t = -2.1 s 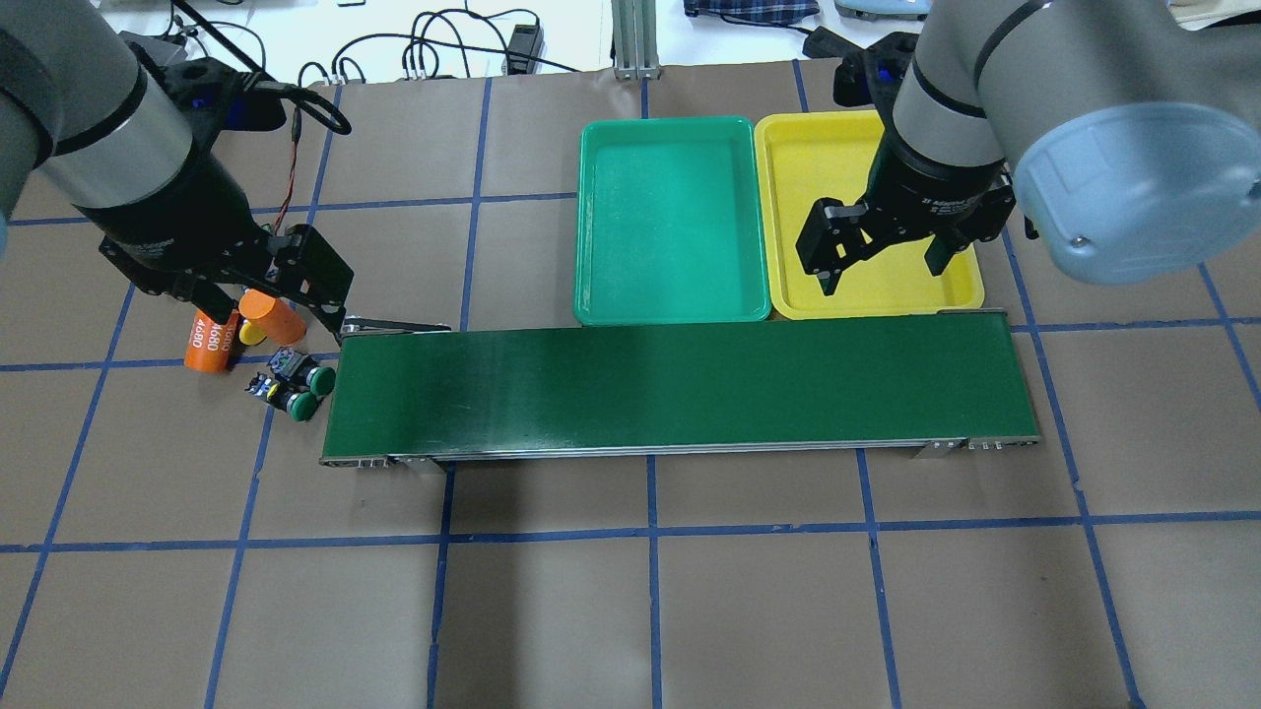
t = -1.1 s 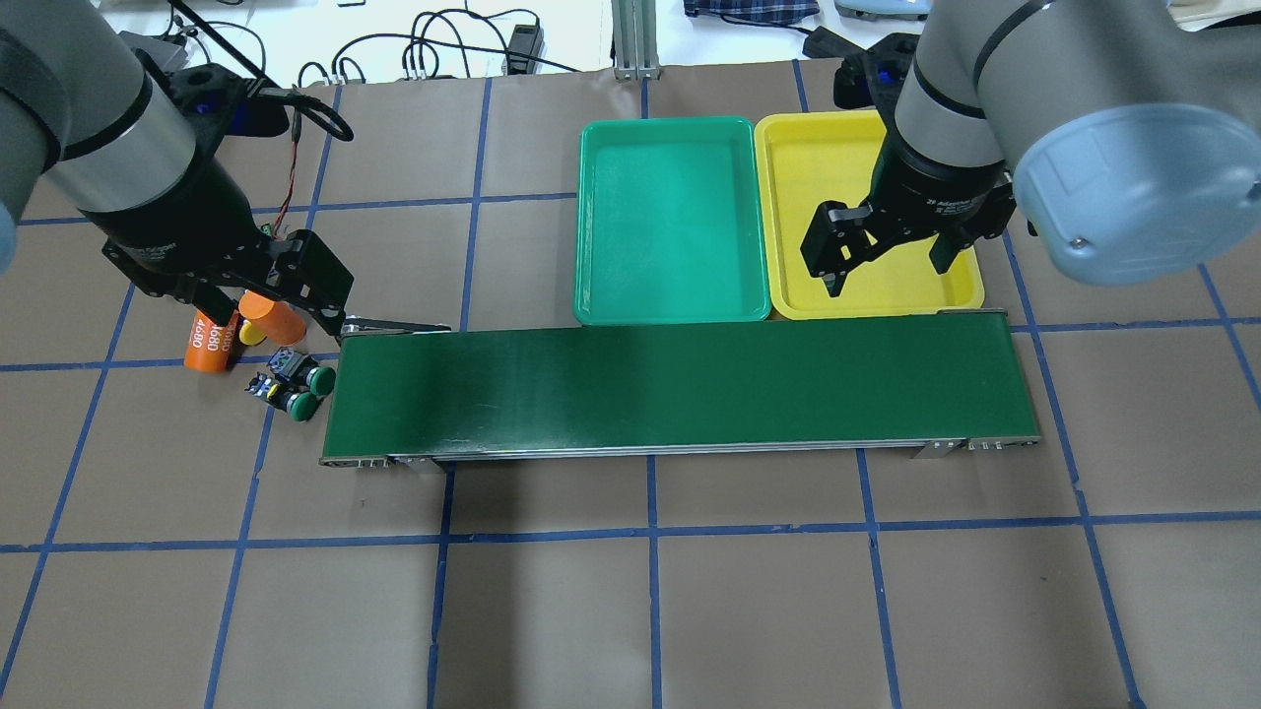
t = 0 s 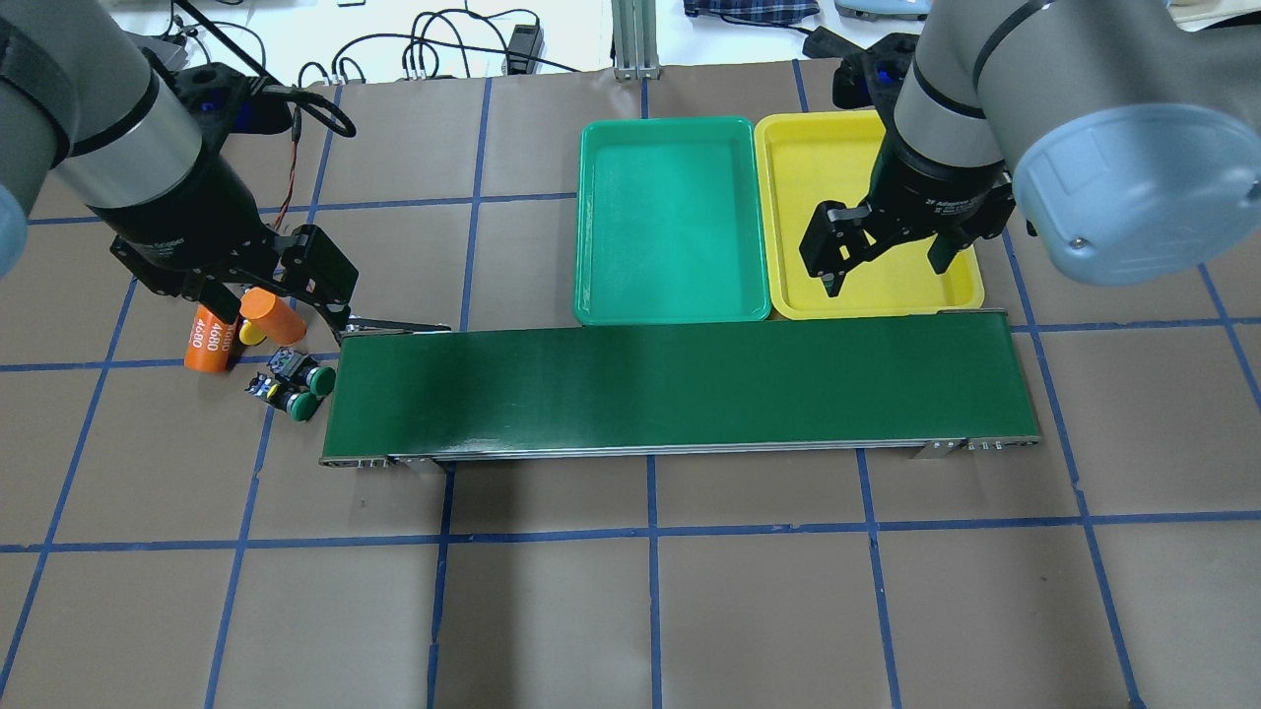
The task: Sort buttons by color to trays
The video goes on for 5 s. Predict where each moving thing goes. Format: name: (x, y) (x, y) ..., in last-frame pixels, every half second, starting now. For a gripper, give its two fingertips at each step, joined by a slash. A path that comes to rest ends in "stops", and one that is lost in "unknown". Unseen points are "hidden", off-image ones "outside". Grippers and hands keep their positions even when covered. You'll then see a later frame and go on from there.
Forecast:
plain orange cylinder: (272, 315) (272, 315) (272, 315) (272, 315) (272, 315) (272, 315) (272, 317) (267, 314) (255, 294) (293, 316) (345, 349)
robot's left gripper: (241, 317)/(341, 323) (221, 313)/(320, 315) (169, 274)/(263, 270) (174, 248)/(256, 245) (193, 267)/(264, 269) (220, 286)/(285, 291) (235, 299)/(295, 304) (253, 305)/(285, 308) (238, 279)/(273, 283) (289, 288)/(329, 292) (331, 334)/(371, 338)

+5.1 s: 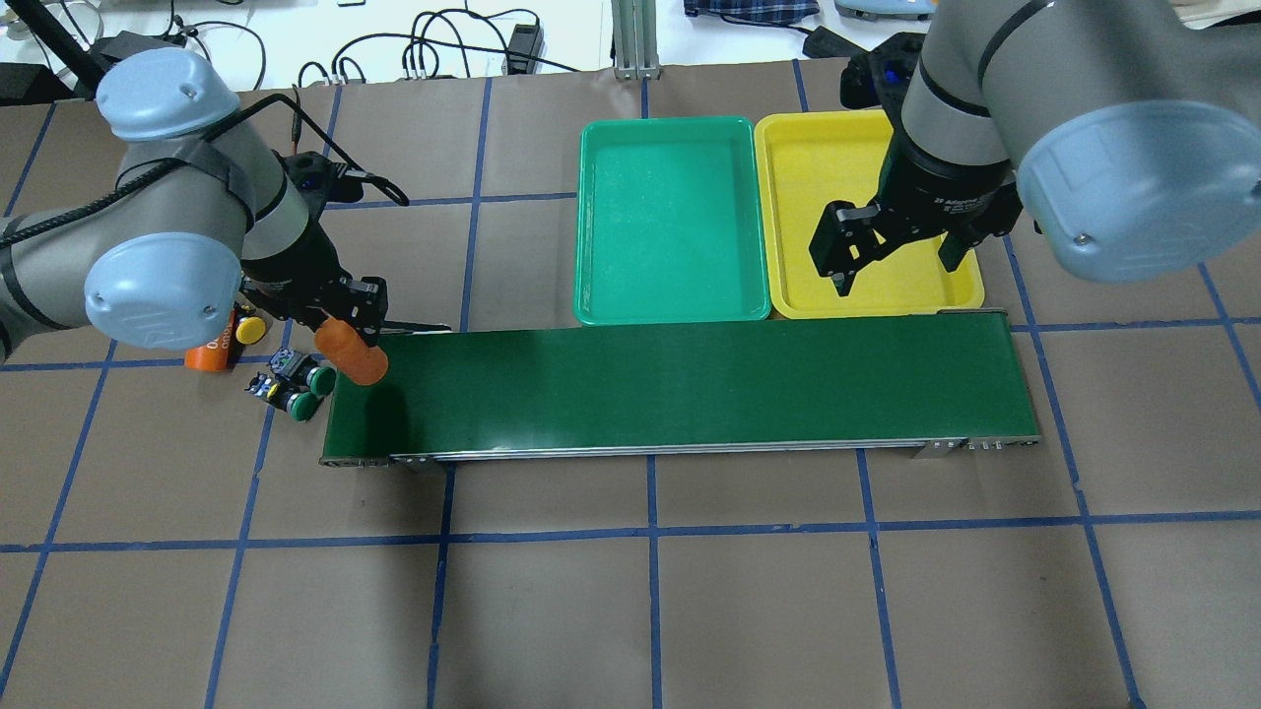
plain orange cylinder: (351, 353) (364, 371) (382, 374) (395, 372) (408, 372) (421, 372) (439, 370) (454, 370) (468, 370) (482, 370) (497, 369)
orange cylinder with white print: (211, 337) (211, 337) (211, 337) (211, 337) (211, 337) (211, 337) (211, 337) (210, 337) (206, 337) (246, 333) (286, 330)
robot's left gripper: (333, 338)/(373, 342) (343, 359)/(382, 362) (334, 356)/(393, 361) (281, 309)/(360, 315) (145, 284)/(220, 295) (123, 308)/(186, 328) (142, 324)/(196, 347) (165, 336)/(215, 358) (190, 348)/(221, 361) (178, 335)/(207, 345) (234, 315)/(270, 317)

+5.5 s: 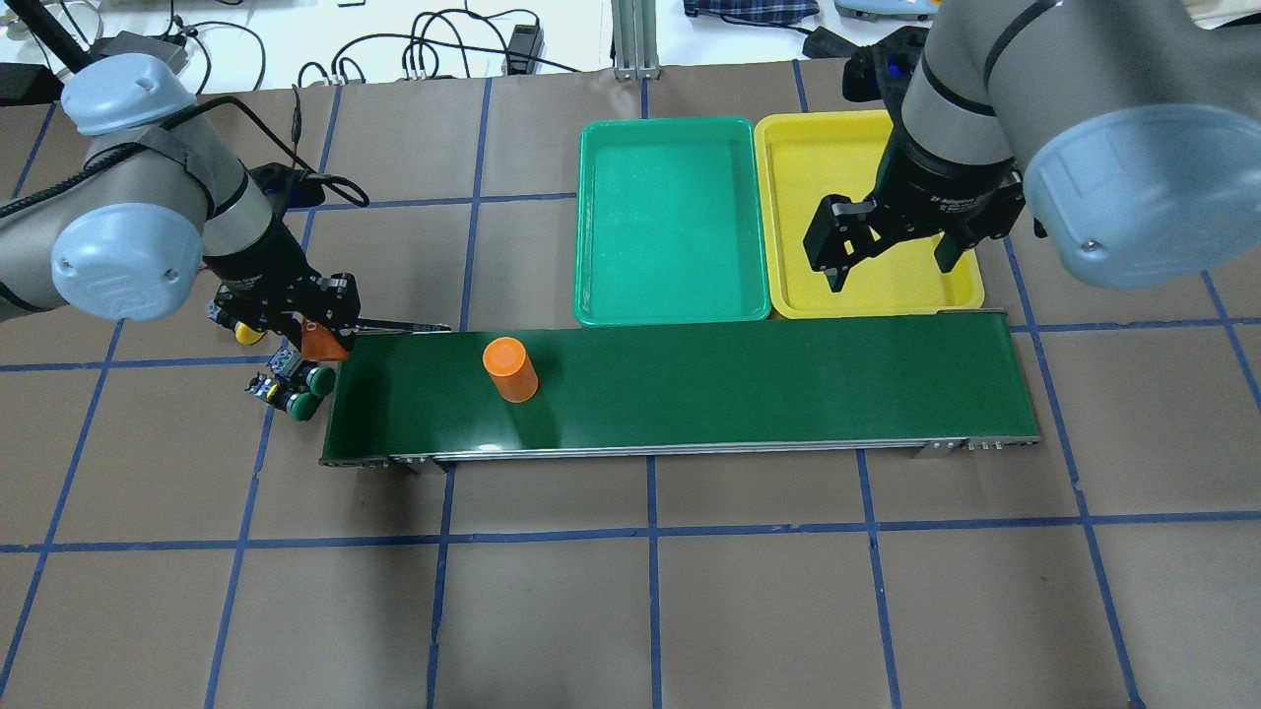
plain orange cylinder: (510, 368) (519, 368) (539, 368) (552, 368) (568, 368) (581, 367) (599, 366) (615, 366) (627, 366) (638, 366) (653, 365)
orange cylinder with white print: (323, 327) (339, 358) (364, 382) (378, 376) (393, 376) (405, 376) (423, 374) (438, 374) (450, 374) (461, 374) (475, 374)
robot's left gripper: (311, 348)/(349, 346) (333, 392)/(371, 390) (332, 400)/(384, 398) (290, 337)/(364, 335) (231, 255)/(304, 248) (217, 267)/(284, 255) (229, 282)/(290, 271) (222, 297)/(278, 289) (219, 284)/(275, 276) (225, 282)/(278, 275) (243, 285)/(268, 282)
robot's right gripper: (836, 283)/(936, 266) (837, 283)/(937, 266) (837, 283)/(936, 266) (836, 283)/(936, 266) (838, 284)/(937, 266) (839, 284)/(938, 266) (839, 282)/(939, 264) (834, 259)/(933, 239) (833, 250)/(932, 230) stops

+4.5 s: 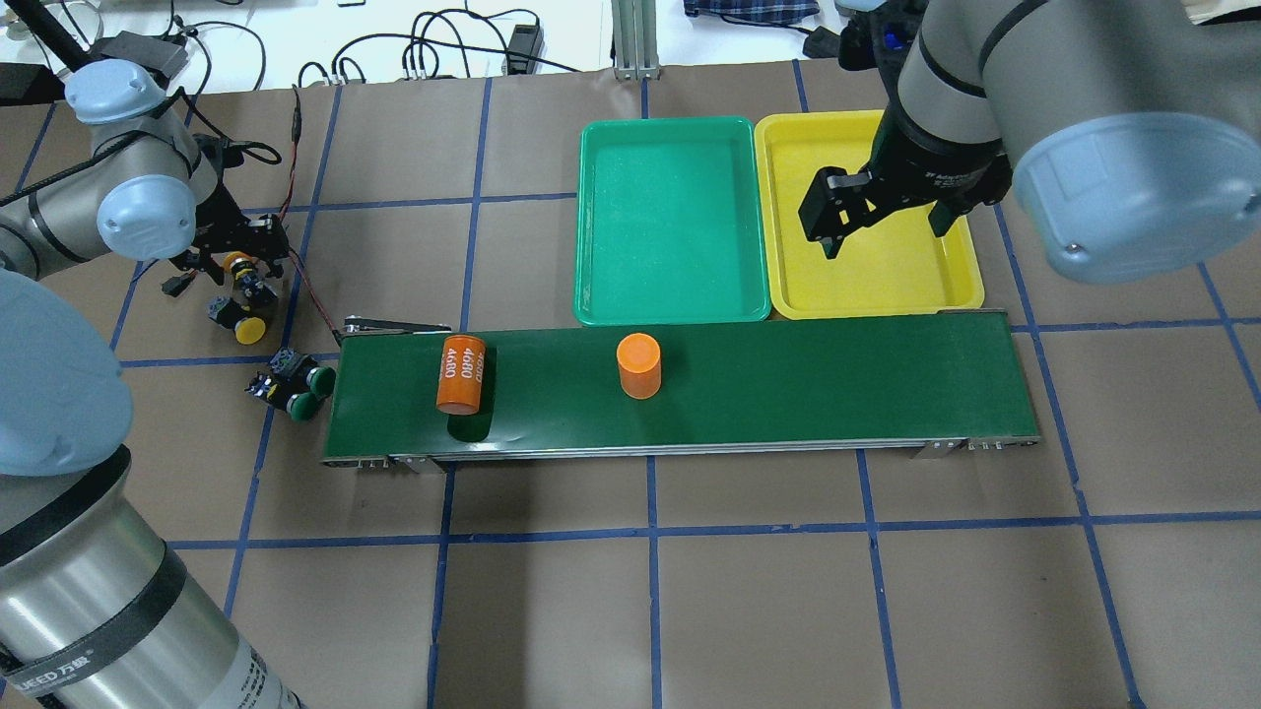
plain orange cylinder: (638, 366) (653, 365) (667, 364) (680, 364) (694, 364) (710, 362) (725, 362) (737, 362) (752, 362) (764, 360) (778, 360)
orange cylinder with white print: (461, 374) (475, 374) (489, 374) (501, 373) (515, 372) (529, 372) (542, 372) (554, 372) (568, 370) (581, 370) (593, 370)
yellow push button: (248, 278) (246, 276) (274, 297) (304, 320) (331, 345) (344, 379) (362, 390) (377, 386) (389, 386) (402, 386) (414, 386)
robot's left gripper: (225, 282)/(278, 275) (244, 285)/(268, 282) (243, 270)/(266, 269) (303, 281)/(328, 281) (338, 355)/(362, 357) (346, 381)/(369, 384) (342, 385)/(384, 390) (299, 341)/(369, 348) (199, 296)/(270, 292) (184, 315)/(250, 303) (193, 325)/(258, 313)

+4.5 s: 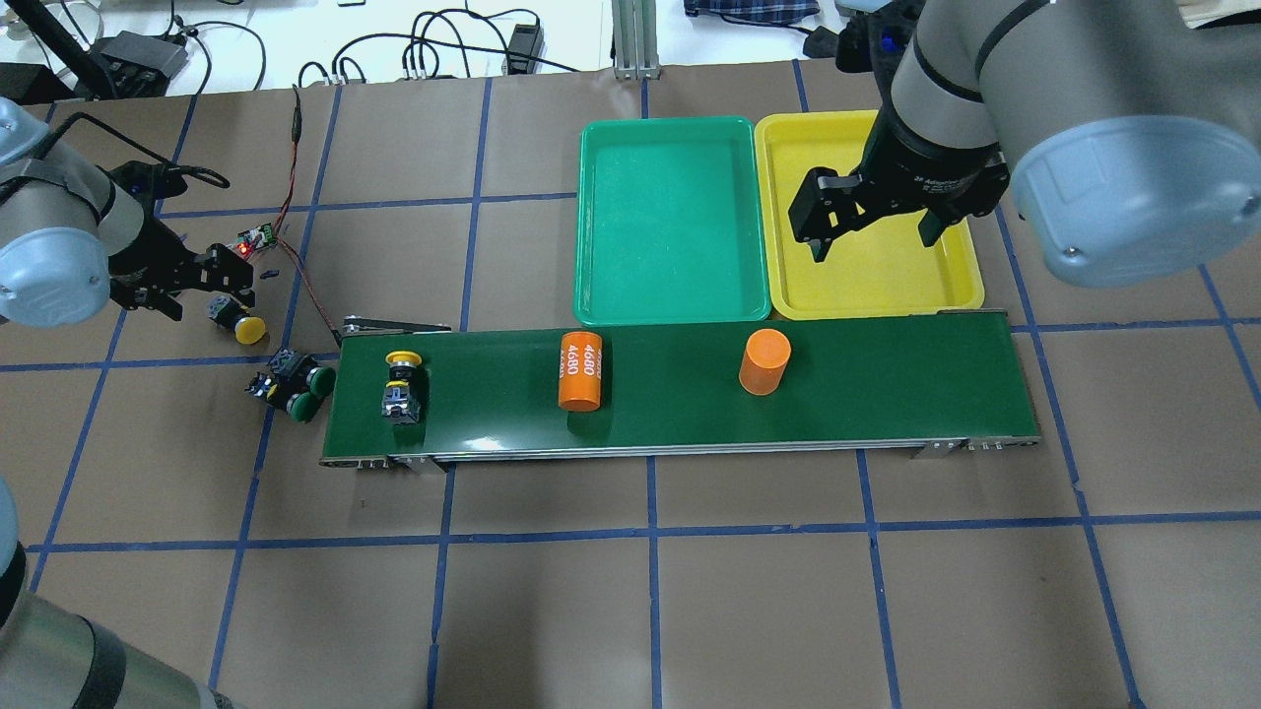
plain orange cylinder: (764, 360) (778, 360) (791, 360) (806, 360) (820, 359) (834, 358) (848, 358) (863, 356) (878, 356) (894, 356) (909, 354)
orange cylinder with white print: (581, 370) (594, 370) (606, 370) (619, 369) (632, 369) (645, 368) (660, 368) (674, 366) (689, 366) (703, 366) (717, 366)
yellow push button: (402, 386) (414, 386) (427, 386) (440, 385) (453, 385) (466, 384) (481, 384) (495, 384) (509, 382) (524, 382) (538, 382)
yellow push button: (236, 321) (233, 321) (234, 321) (276, 320) (318, 320) (352, 335) (360, 365) (364, 379) (389, 379) (404, 376) (418, 376)
robot's left gripper: (184, 315)/(251, 303) (193, 325)/(258, 313) (219, 332)/(257, 325) (219, 310)/(247, 306) (279, 290)/(310, 290) (352, 341)/(381, 346) (354, 368)/(382, 373) (354, 382)/(382, 386) (337, 362)/(400, 372) (249, 308)/(319, 309) (227, 318)/(295, 296)

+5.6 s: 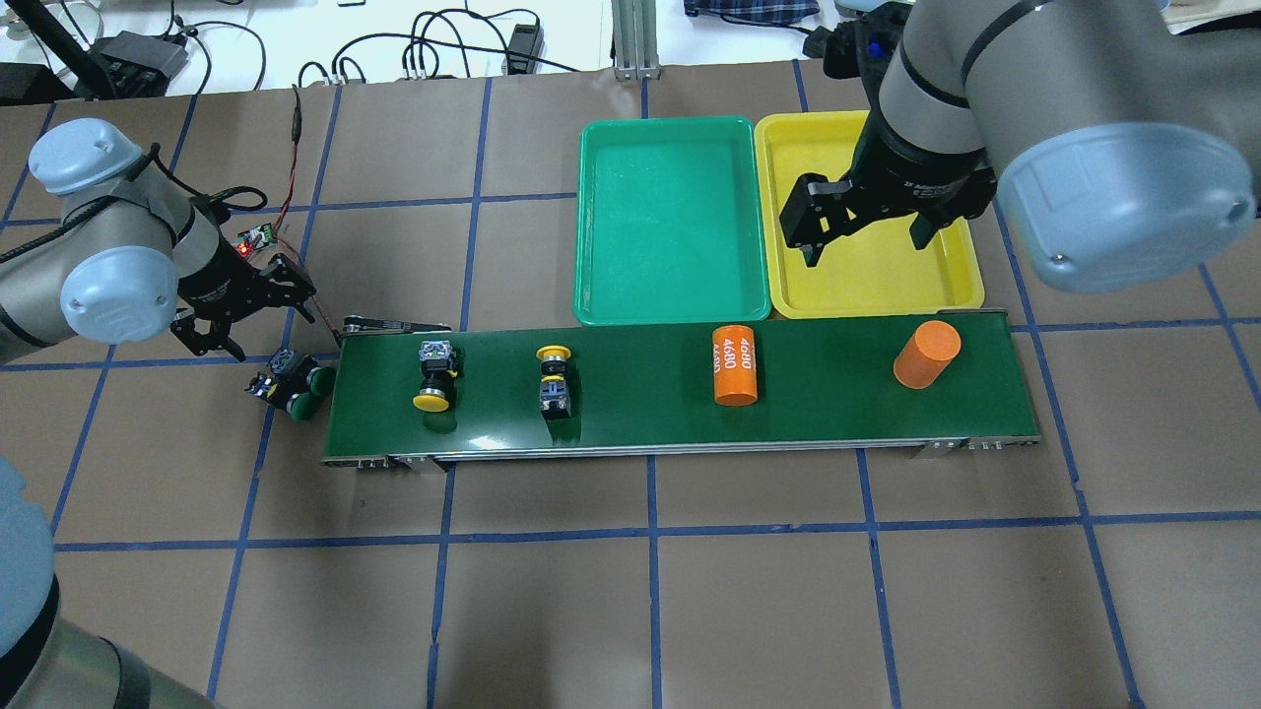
plain orange cylinder: (926, 354) (942, 354) (958, 353) (971, 353) (984, 352) (1003, 350) (1019, 349) (1037, 355) (1056, 380) stops
orange cylinder with white print: (735, 364) (749, 364) (764, 364) (777, 364) (790, 362) (807, 362) (820, 361) (834, 360) (848, 360) (860, 360) (871, 360)
yellow push button: (554, 382) (568, 381) (583, 380) (595, 380) (607, 379) (624, 378) (638, 378) (652, 378) (664, 378) (677, 378) (688, 376)
yellow push button: (435, 376) (450, 375) (464, 374) (475, 374) (488, 374) (503, 374) (517, 373) (530, 372) (542, 372) (555, 372) (565, 372)
green push button: (302, 370) (302, 370) (302, 370) (299, 372) (295, 370) (300, 361) (330, 346) (358, 338) (367, 364) (364, 381) (374, 382)
robot's left gripper: (247, 356)/(310, 322) (259, 363)/(319, 327) (266, 370)/(326, 335) (274, 391)/(334, 357) (278, 378)/(315, 359) (249, 343)/(280, 333) (244, 293)/(276, 289) (358, 320)/(387, 322) (367, 343)/(395, 350) (365, 360)/(393, 369) (337, 332)/(396, 352)
robot's right gripper: (811, 257)/(910, 243) (811, 258)/(910, 243) (811, 258)/(910, 243) (814, 258)/(913, 243) (819, 274)/(919, 258) (815, 267)/(914, 251) (815, 261)/(915, 244) (788, 277)/(886, 262) (748, 291)/(838, 280) (662, 297)/(741, 289) (639, 339)/(712, 329)

